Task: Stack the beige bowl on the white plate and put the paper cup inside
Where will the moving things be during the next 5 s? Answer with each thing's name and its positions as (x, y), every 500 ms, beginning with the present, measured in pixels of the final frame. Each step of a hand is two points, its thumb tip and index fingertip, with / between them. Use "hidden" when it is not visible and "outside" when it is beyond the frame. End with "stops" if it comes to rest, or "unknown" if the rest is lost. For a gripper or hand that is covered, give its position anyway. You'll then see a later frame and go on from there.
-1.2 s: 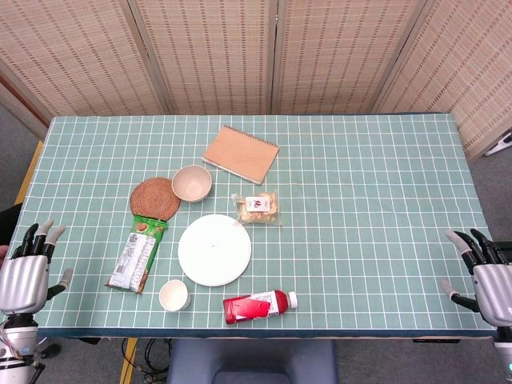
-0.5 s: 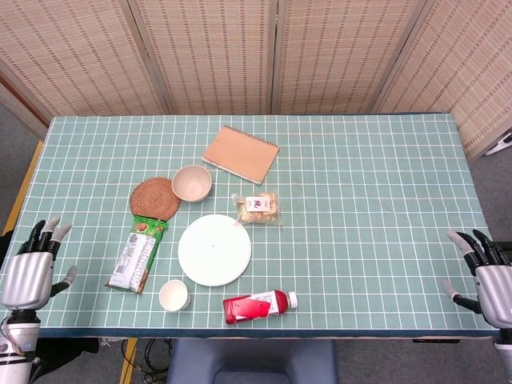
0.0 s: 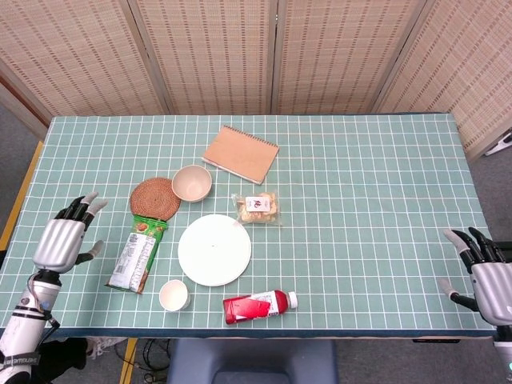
beige bowl: (192, 183) (192, 183) (192, 183) (192, 183) (192, 183) (195, 183) (193, 184) (205, 216) (210, 232) (211, 242) (211, 242)
left hand: (101, 242)/(106, 202) (142, 223)/(154, 187) (168, 214)/(181, 189) (179, 208)/(188, 189) (183, 204)/(188, 193) (184, 203)/(188, 195) (180, 204)/(184, 196) (189, 234)/(193, 226) (191, 246)/(202, 234) (190, 253)/(210, 235) (160, 263)/(190, 225)

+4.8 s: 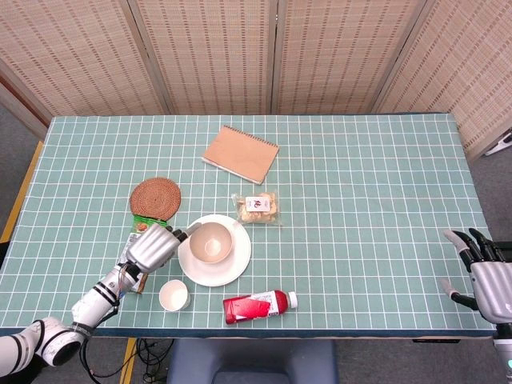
white paper cup: (174, 295) (174, 295) (174, 295) (174, 295) (174, 293) (171, 283) (177, 256) (194, 240) (207, 240) stops
left hand: (172, 256)/(200, 224) (141, 274)/(175, 227) (144, 311)/(182, 270) (155, 316)/(193, 280) (165, 312)/(197, 282) (165, 298)/(187, 274) (174, 270)/(189, 248) (192, 253)/(206, 231) (202, 251)/(219, 227) (194, 254)/(219, 217) (160, 247)/(175, 203)

